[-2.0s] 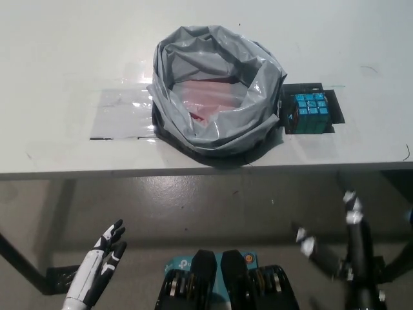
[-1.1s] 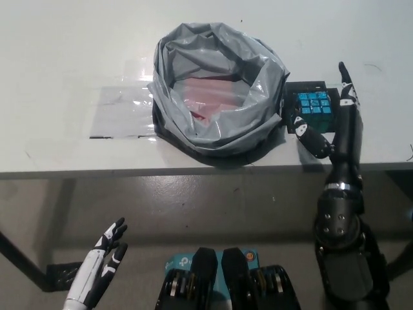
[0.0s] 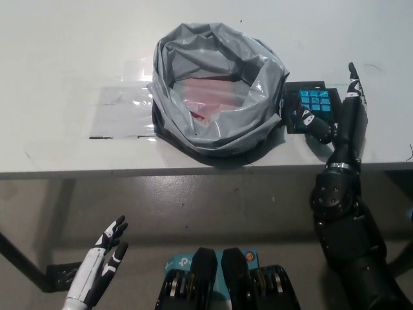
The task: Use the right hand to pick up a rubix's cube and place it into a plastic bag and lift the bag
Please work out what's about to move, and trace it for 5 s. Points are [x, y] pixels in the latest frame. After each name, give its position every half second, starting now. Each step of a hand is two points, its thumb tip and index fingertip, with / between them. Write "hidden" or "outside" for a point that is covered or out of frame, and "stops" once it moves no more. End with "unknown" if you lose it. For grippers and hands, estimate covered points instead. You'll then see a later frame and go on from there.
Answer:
Rubik's cube: [314, 110] [314, 110] [314, 110] [314, 109] [314, 109] [314, 109] [314, 109] [315, 98] [316, 94] [328, 88] [363, 21]
left robot hand: [127, 243]/[124, 216] [127, 242]/[125, 215] [128, 241]/[125, 214] [128, 238]/[125, 211] [128, 235]/[125, 207] [128, 233]/[125, 205] [128, 231]/[125, 204] stops
right robot hand: [298, 105]/[350, 63] [290, 96]/[338, 49] [285, 118]/[325, 74] [290, 117]/[336, 76] [289, 108]/[336, 66] [287, 114]/[331, 72] [291, 115]/[331, 79] [306, 97]/[330, 80] [321, 87]/[335, 86] [339, 77]/[345, 77] [387, 17]/[390, 7]

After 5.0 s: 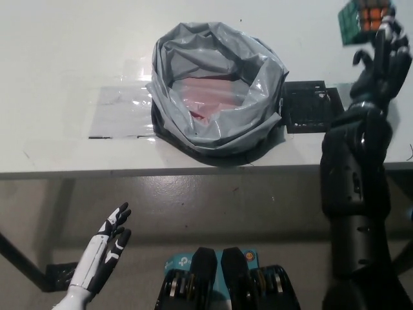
Rubik's cube: [363, 21] hidden [223, 16] [208, 46] [187, 84] [190, 76] [190, 76] [190, 75] [192, 75] stops
left robot hand: [130, 230]/[127, 203] [130, 230]/[127, 203] [131, 229]/[129, 202] [133, 226]/[131, 199] [134, 222]/[133, 195] [135, 221]/[134, 194] stops
right robot hand: [387, 17]/[390, 7] outside [228, 9]/[243, 2] [208, 40]/[218, 9] [191, 73]/[214, 6] [201, 51]/[229, 0] [217, 26]/[252, 0] [217, 67]/[240, 7] [234, 78]/[249, 30] [257, 59]/[272, 14] [267, 67]/[287, 22]

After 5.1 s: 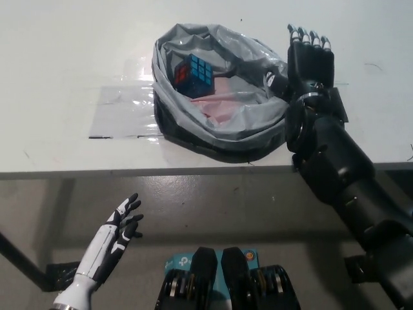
Rubik's cube: [194, 76] [195, 77] [203, 86] [217, 103] [225, 100] [224, 73] hidden hidden hidden hidden hidden
gray plastic bag: [223, 92] [226, 93] [234, 87] [244, 79] [244, 71] [236, 48] [221, 15] [204, 0] [187, 0] [181, 35] [196, 70]
left robot hand: [137, 222]/[137, 194] [138, 220]/[139, 193] [142, 212]/[142, 184] [143, 210]/[143, 182] [142, 211]/[143, 183] [143, 211]/[143, 184] [144, 211]/[144, 184] [146, 213]/[145, 185] [148, 215]/[148, 186] [155, 219]/[152, 188] [161, 225]/[154, 192]
right robot hand: [268, 70]/[289, 25] [268, 101]/[289, 62] [277, 58]/[289, 35] [271, 10]/[286, 0] [266, 3]/[282, 0] outside outside outside outside outside outside

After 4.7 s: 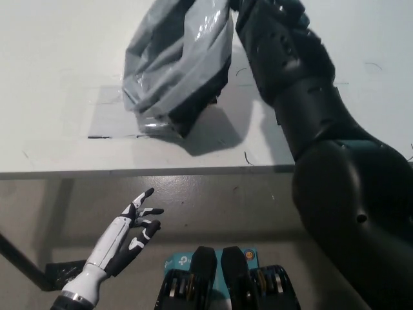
Rubik's cube: hidden [190, 101] [191, 102] [193, 102] [194, 102] [187, 104] [183, 105] stops
gray plastic bag: [180, 56] [207, 80] [226, 95] [230, 94] [232, 92] [226, 97] [223, 100] stops
left robot hand: [159, 221]/[153, 189] [163, 228]/[155, 194] [166, 232]/[156, 197] [167, 234]/[156, 198] [169, 236]/[156, 199] [169, 237]/[156, 200] [169, 235]/[156, 199] [164, 221]/[157, 189] [161, 208]/[157, 179] [153, 200]/[150, 171] [144, 211]/[143, 185]
right robot hand: outside [266, 44]/[272, 23] [284, 55]/[296, 22] [282, 44]/[297, 8] [267, 32]/[278, 3] [258, 35]/[262, 7] outside outside [334, 34]/[395, 0] [339, 162]/[402, 75] [319, 221]/[372, 138]

